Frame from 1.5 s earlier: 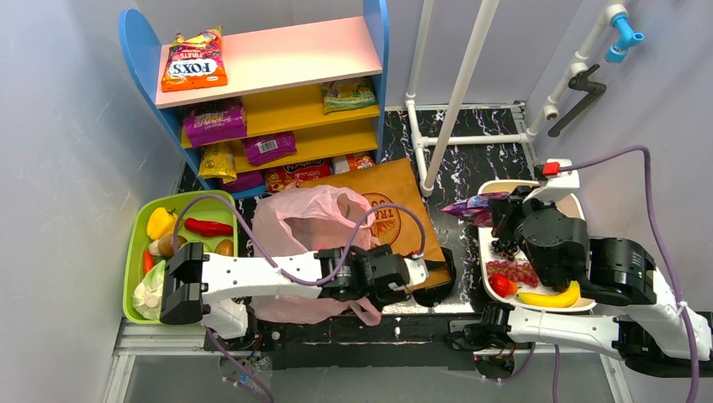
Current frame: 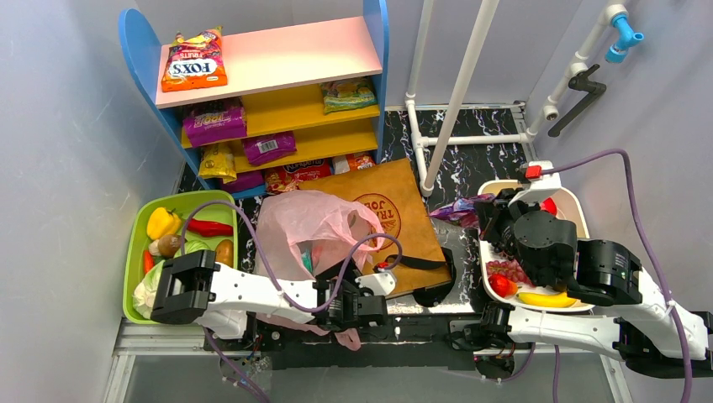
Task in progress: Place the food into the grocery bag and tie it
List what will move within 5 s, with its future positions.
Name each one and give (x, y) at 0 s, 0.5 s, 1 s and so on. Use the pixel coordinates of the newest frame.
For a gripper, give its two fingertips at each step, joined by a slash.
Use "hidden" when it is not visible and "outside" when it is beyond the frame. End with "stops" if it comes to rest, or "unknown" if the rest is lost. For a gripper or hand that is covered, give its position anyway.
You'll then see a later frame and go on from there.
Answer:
purple snack packet: (463, 212) (456, 215) (452, 217) (453, 219) (454, 221) (453, 223) (453, 223) (447, 227) (440, 230) (434, 240) (429, 248)
teal snack packet: (309, 263) (309, 265) (309, 265) (309, 265) (308, 266) (308, 267) (308, 268) (306, 269) (304, 270) (311, 273) (317, 275)
robot's left gripper: (331, 273)/(351, 302) (331, 279)/(353, 308) (335, 276)/(357, 304) (337, 276)/(359, 304) (340, 283)/(360, 313) (347, 290)/(365, 323) (360, 301)/(368, 315) (366, 292)/(367, 293) (354, 269)/(355, 270) (356, 288)/(375, 320) (361, 297)/(374, 331)
robot's right gripper: (476, 201)/(476, 201) (466, 204)/(466, 204) (464, 206)/(464, 206) (466, 210)/(466, 210) (466, 211)/(466, 211) (466, 212)/(466, 212) (465, 213)/(465, 213) (465, 214)/(465, 214) (433, 233)/(433, 233) (434, 240)/(434, 240) (441, 238)/(441, 238)

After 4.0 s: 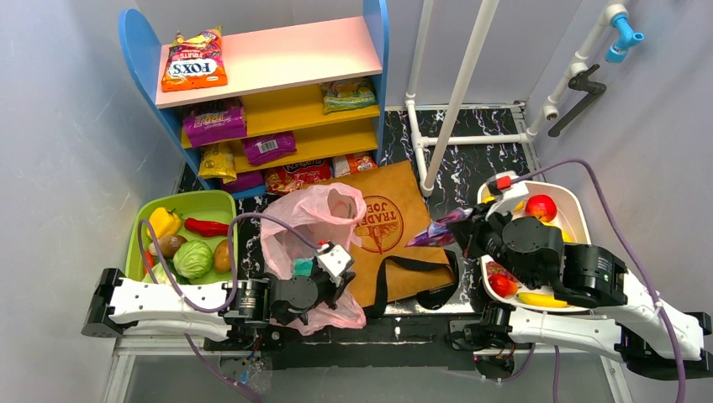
pink plastic bag: (313, 257) (320, 263) (327, 269) (328, 269) (331, 269) (330, 263) (322, 250) (326, 242) (327, 243) (323, 248) (325, 258)
brown Trader Joe's tote bag: (381, 237) (381, 237) (381, 237) (381, 237) (381, 237) (383, 237) (390, 235) (396, 230) (397, 227) (394, 227) (391, 232)
purple snack packet: (440, 230) (434, 240) (429, 248) (432, 249) (434, 249) (431, 251) (416, 257) (412, 254) (407, 244) (401, 234) hidden
robot's left gripper: (354, 272)/(355, 274) (358, 277)/(379, 309) (361, 297)/(374, 331) (365, 290)/(379, 324) (379, 305)/(380, 306) (381, 277)/(382, 279) (374, 240)/(376, 241) (381, 210)/(382, 211) (379, 207)/(381, 208) (379, 195)/(381, 196) (372, 198)/(375, 199)
robot's right gripper: (447, 223)/(447, 223) (429, 244)/(429, 244) (440, 237)/(440, 237) (443, 239)/(443, 239) (446, 239)/(446, 239) (438, 246)/(438, 246) (420, 253)/(420, 253) (425, 243)/(425, 243) (411, 228)/(411, 228) (386, 224)/(392, 222) (384, 234)/(407, 220)

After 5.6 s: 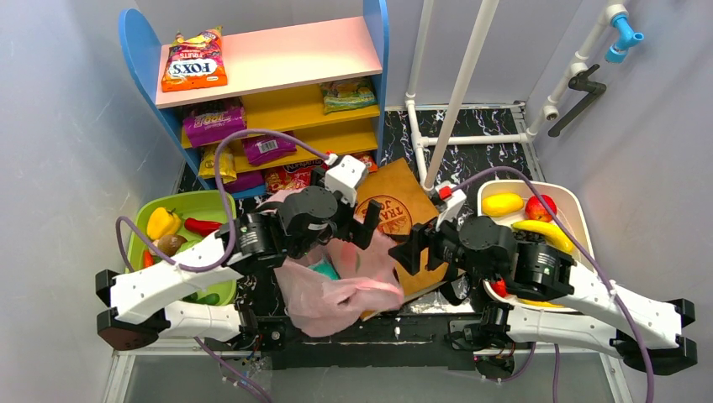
pink plastic bag: (328, 269) (324, 270) (320, 270) (320, 270) (322, 269) (323, 269) (323, 270) (323, 270) (323, 269) (317, 266) (311, 266)
teal snack packet: (323, 274) (321, 277) (319, 280) (319, 281) (319, 281) (319, 281) (320, 281) (322, 282) (323, 284) (314, 280) (306, 277)
robot's left gripper: (343, 196)/(379, 218) (263, 201)/(302, 217) (233, 210)/(274, 221) (242, 233)/(281, 244) (262, 230)/(299, 248) (298, 219)/(302, 222) (281, 209)/(285, 211) (268, 212)/(272, 213) (272, 209)/(275, 210) (265, 214)/(268, 214) (250, 225)/(253, 226)
robot's right gripper: (389, 249)/(409, 236) (353, 246)/(369, 230) (301, 242)/(314, 226) (294, 253)/(309, 236) (328, 245)/(341, 225) (327, 256)/(340, 239) (295, 255)/(309, 241) (299, 262)/(311, 251) (294, 270)/(306, 258) (293, 285)/(311, 268) (295, 286)/(316, 269)

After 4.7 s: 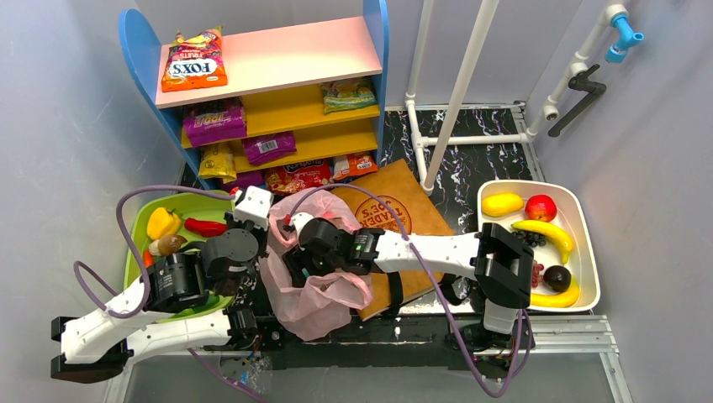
pink plastic bag: (313, 265) (310, 266) (308, 272) (301, 278) (302, 281) (304, 281) (304, 281) (303, 281) (298, 281) (293, 282) (303, 280)
teal snack packet: (308, 276) (305, 277) hidden (287, 289) (293, 290) (305, 289) hidden hidden hidden hidden hidden
robot's left gripper: (264, 215)/(267, 216) (250, 226)/(253, 227) (249, 228)/(252, 229) (249, 229)/(251, 229) (249, 229)/(252, 229) (253, 228)/(256, 228) (252, 229)/(255, 230) (251, 231)/(254, 232) (253, 231)/(256, 232) (249, 229)/(252, 230) (248, 229)/(251, 230)
robot's right gripper: (294, 285)/(312, 268) (297, 287)/(318, 271) (295, 306)/(315, 287) (289, 300)/(291, 298) (303, 298)/(303, 298) (303, 266)/(303, 266) (299, 307)/(313, 294) (288, 314)/(306, 300) (279, 319)/(300, 300) (280, 313)/(284, 309) (306, 302)/(310, 299)

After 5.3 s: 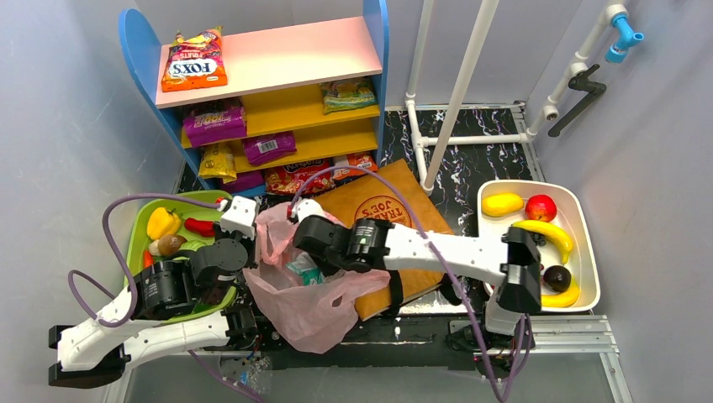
pink plastic bag: (309, 279) (319, 273) (330, 264) (319, 263) (308, 268) (300, 272) (296, 272) stops
teal snack packet: (306, 271) (316, 230) (311, 198) (321, 186) (359, 172) (420, 172) (498, 180) (501, 187) (502, 192) (500, 194) (498, 197)
robot's left gripper: (255, 228)/(258, 229) (259, 227)/(262, 228) (267, 226)/(269, 227) (250, 213)/(252, 213) (202, 210)/(246, 220) (296, 199)/(329, 229) (388, 247)/(394, 287) (404, 279)/(403, 317) (396, 270)/(394, 302) (386, 272)/(386, 274) (382, 239)/(384, 241)
robot's right gripper: (321, 262)/(325, 258) (328, 223)/(333, 220) (327, 188)/(332, 186) (300, 134)/(302, 132) (333, 141)/(337, 140) (452, 173)/(457, 173) (506, 182)/(511, 183) (508, 189)/(513, 190) (509, 193)/(514, 194) (506, 194)/(511, 195) (502, 191)/(507, 190)

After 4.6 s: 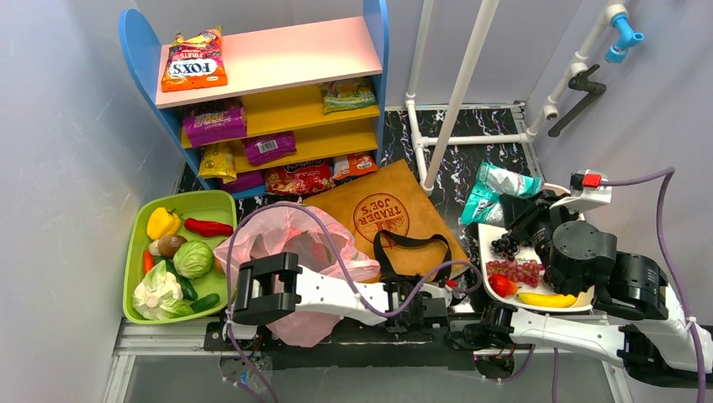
brown Trader Joe's tote bag: (388, 235) (392, 228) (396, 225) (397, 223) (396, 221) (393, 216) (395, 221) (400, 243) stops
teal snack packet: (499, 195) (498, 198) (440, 232) (415, 248) (395, 228) (385, 212) hidden hidden hidden hidden hidden
robot's left gripper: (386, 272)/(386, 273) (382, 237)/(383, 238) (381, 211)/(383, 212) (382, 206)/(384, 207) (381, 204)/(382, 205) (379, 190)/(381, 191) (379, 194)/(387, 199) (339, 176)/(376, 197) (239, 184)/(285, 194) (200, 213)/(246, 217) (196, 223)/(241, 225)
robot's right gripper: (505, 194)/(511, 195) (502, 191)/(507, 190) (445, 223)/(450, 221) (417, 240)/(421, 240) (398, 218)/(402, 218) (376, 200)/(401, 196) (409, 204)/(436, 198) (398, 199)/(425, 191) (352, 208)/(374, 196) (313, 218)/(331, 206) (314, 236)/(331, 227)

